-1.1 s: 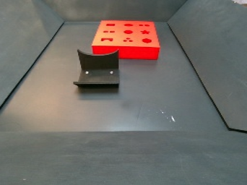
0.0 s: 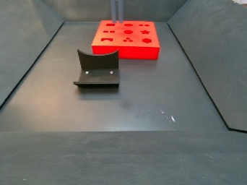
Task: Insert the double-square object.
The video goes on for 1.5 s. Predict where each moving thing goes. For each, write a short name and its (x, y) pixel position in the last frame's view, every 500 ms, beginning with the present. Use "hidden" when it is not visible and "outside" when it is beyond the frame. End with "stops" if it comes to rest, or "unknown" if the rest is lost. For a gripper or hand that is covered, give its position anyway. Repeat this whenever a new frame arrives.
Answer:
gray double-square peg: (117, 1) (111, 10) (108, 13) (107, 22)

